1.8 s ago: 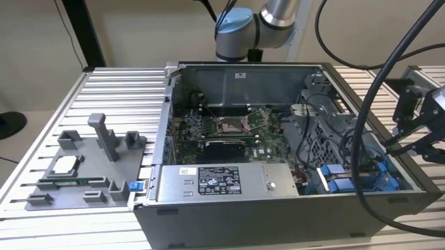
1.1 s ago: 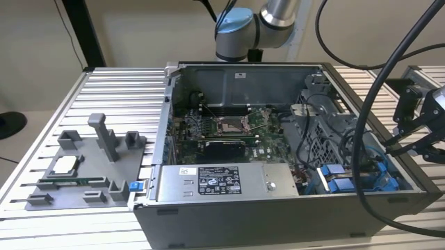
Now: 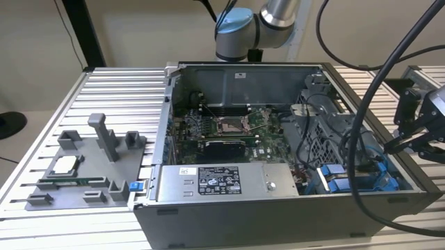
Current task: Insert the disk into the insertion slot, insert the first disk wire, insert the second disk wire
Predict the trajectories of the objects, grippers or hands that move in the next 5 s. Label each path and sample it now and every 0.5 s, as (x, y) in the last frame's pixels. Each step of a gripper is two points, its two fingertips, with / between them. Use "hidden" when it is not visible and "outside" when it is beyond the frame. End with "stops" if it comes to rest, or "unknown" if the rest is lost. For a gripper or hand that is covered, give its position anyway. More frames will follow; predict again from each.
gripper: (390, 148)/(390, 148) (390, 148)/(390, 148) (390, 148)/(390, 148) (390, 148)/(390, 148) (391, 148)/(391, 148) (395, 143)/(395, 143) (396, 142)/(396, 142) (390, 117)/(419, 165) (390, 120)/(419, 168) (389, 124)/(419, 172) (387, 126)/(418, 174)

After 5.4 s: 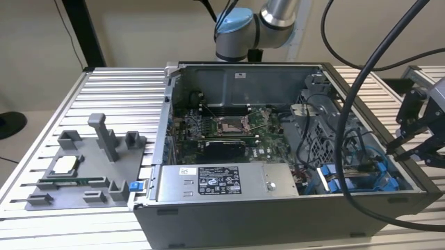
black disk cable with connector: (368, 133) (368, 133) (368, 133) (368, 134) (368, 135) (369, 133) (370, 132) (371, 130) (370, 128) (365, 128) (360, 128)
gripper: (386, 126)/(416, 173) (384, 126)/(413, 173) (385, 126)/(414, 173) (384, 126)/(413, 173) (390, 152)/(390, 152) (389, 153)/(389, 153) (390, 152)/(390, 152) (394, 145)/(394, 145) (394, 141)/(394, 141) (390, 140)/(390, 140) (380, 141)/(380, 141)

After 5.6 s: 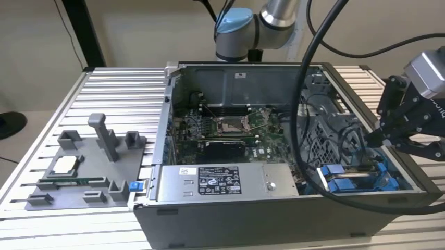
black disk cable with connector: (353, 128) (352, 129) (350, 131) (349, 133) (348, 133) (348, 134) stops
gripper: (370, 141)/(370, 141) (365, 143)/(365, 143) (361, 145)/(361, 145) (362, 150)/(362, 150) (362, 150)/(362, 150) (362, 151)/(362, 151) (361, 154)/(361, 154) (358, 156)/(358, 156) (356, 158)/(356, 158) stops

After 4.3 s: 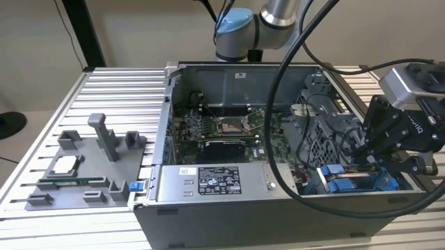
gripper: (356, 159)/(356, 159) (356, 160)/(356, 160) (356, 161)/(356, 161) (356, 161)/(356, 161) (355, 161)/(355, 161) (356, 162)/(356, 162) (355, 162)/(355, 162) (355, 163)/(355, 163) (354, 163)/(354, 163) (353, 164)/(353, 164) (350, 137)/(371, 183)

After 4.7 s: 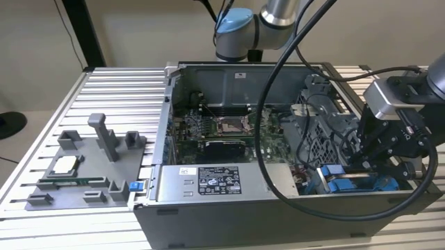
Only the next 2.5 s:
gripper: (353, 164)/(353, 164) (352, 133)/(374, 179) (358, 124)/(382, 171) (364, 114)/(390, 162) stops

